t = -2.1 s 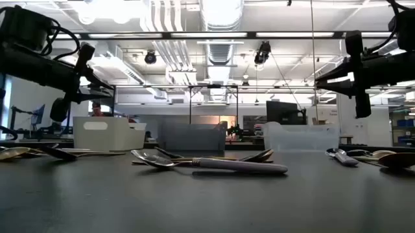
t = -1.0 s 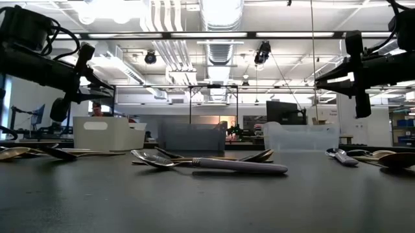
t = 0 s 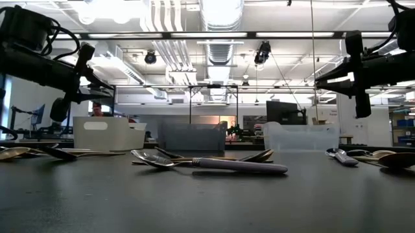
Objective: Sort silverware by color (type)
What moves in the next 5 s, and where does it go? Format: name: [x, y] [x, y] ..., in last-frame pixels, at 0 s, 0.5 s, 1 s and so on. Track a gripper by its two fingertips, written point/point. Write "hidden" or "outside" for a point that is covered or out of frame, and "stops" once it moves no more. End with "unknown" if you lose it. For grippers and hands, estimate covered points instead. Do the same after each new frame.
left gripper: [114, 89]/[113, 97] [109, 82]/[108, 90] [106, 6]/[108, 15] [143, 17]/[142, 24] [156, 18]/[154, 25] [162, 16]/[161, 25] [143, 0]/[145, 3] [132, 0]/[133, 1] [129, 0]/[130, 0] [128, 0]/[129, 0] outside
right gripper: [315, 80]/[316, 87] [315, 78]/[316, 85] [314, 50]/[314, 58] [290, 76]/[292, 83] [263, 70]/[265, 77] [236, 56]/[238, 63] [220, 70]/[224, 75] [220, 101]/[224, 105] [219, 117]/[224, 121] [215, 118]/[220, 122] [210, 116]/[215, 120]

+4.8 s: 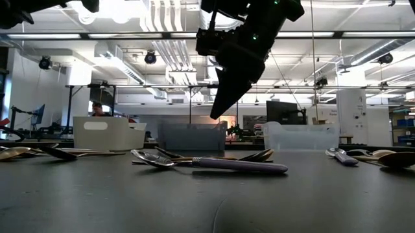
silver spoon: [204, 157] [204, 157] [204, 157] [204, 157] [204, 157] [204, 154] [203, 138] [203, 122] [206, 109] [225, 103] [244, 97]
right gripper: [210, 116]/[215, 120] [208, 117]/[213, 120] [198, 123]/[206, 128] [204, 150]/[210, 153] [210, 155]/[214, 157] [213, 155]/[216, 157] [207, 139]/[210, 141] [202, 123]/[205, 126] [202, 109]/[205, 112] [225, 103]/[228, 105] [248, 96]/[250, 98]

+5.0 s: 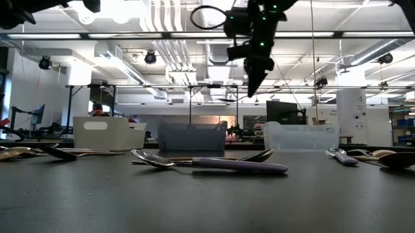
silver spoon: [244, 97] [267, 105] [290, 114] [297, 121] [300, 127] [300, 136] [300, 140] stops
right gripper: [248, 96]/[250, 98] [268, 105]/[270, 106] [288, 113]/[290, 114] [294, 121]/[296, 121] [296, 127]/[299, 128] [297, 136]/[299, 137] [296, 141]/[299, 142] stops

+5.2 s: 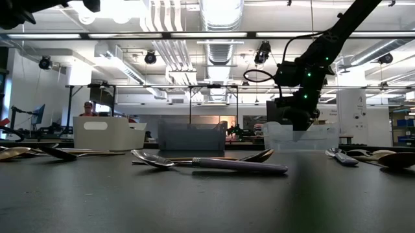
left gripper: outside outside outside outside outside [138, 0]/[141, 0] [149, 1]/[151, 5] [146, 33]/[144, 39] [111, 94]/[103, 93] [75, 125]/[69, 127] [65, 146]/[56, 143]
right gripper: [294, 142]/[296, 142] [294, 142]/[296, 142] [294, 142]/[296, 142] [293, 142]/[298, 142] [292, 142]/[299, 142] [292, 140]/[298, 141] [285, 120]/[291, 120] [272, 79]/[277, 81] [264, 56]/[269, 60] [262, 55]/[267, 59] [263, 60]/[267, 63]

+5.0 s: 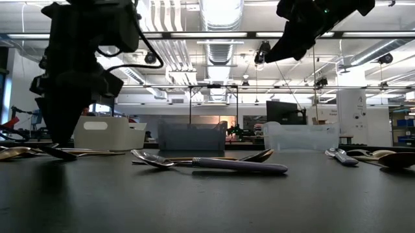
gold spoon: [47, 153] [48, 153] [51, 150] [57, 125] [120, 81] [173, 80] [187, 93] [199, 92] [210, 91] [214, 86] [219, 74]
left gripper: [65, 146]/[56, 143] [67, 158]/[60, 156] [64, 155]/[61, 154] [68, 131]/[65, 130] [130, 87]/[128, 86] [175, 82]/[173, 81] [191, 94]/[189, 95] [201, 93]/[199, 95] [211, 93]/[209, 95] [216, 86]/[214, 88] [221, 72]/[220, 75]
right gripper: [263, 60]/[267, 63] [263, 60]/[267, 64] [264, 62]/[268, 66] [266, 64]/[269, 68] [268, 68]/[270, 71] [271, 77]/[274, 80] [273, 82]/[276, 86] [272, 75]/[275, 79] [272, 67]/[274, 72] [266, 61]/[269, 67] [257, 49]/[260, 54]

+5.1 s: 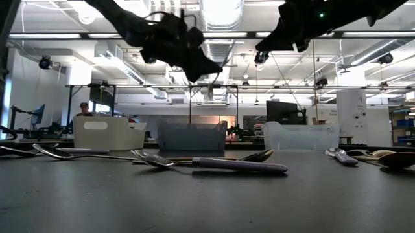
gold spoon: [220, 71] [211, 46] [202, 20] [197, 6] [198, 9] [201, 13] [204, 14] [205, 11] [205, 8] stops
left gripper: [222, 69]/[221, 72] [212, 43]/[212, 45] [202, 16]/[203, 18] [197, 0]/[197, 2] [198, 3]/[199, 5] [202, 7]/[202, 10] [204, 6]/[205, 9] [204, 4]/[205, 5] [204, 1]/[205, 1] stops
right gripper: [255, 47]/[258, 52] [242, 42]/[244, 47] [229, 37]/[231, 42] [221, 37]/[223, 42] [222, 44]/[224, 50] [220, 39]/[222, 48] [215, 27]/[217, 39] [210, 25]/[212, 37] [205, 23]/[207, 35] [203, 26]/[205, 33] [204, 28]/[205, 32]

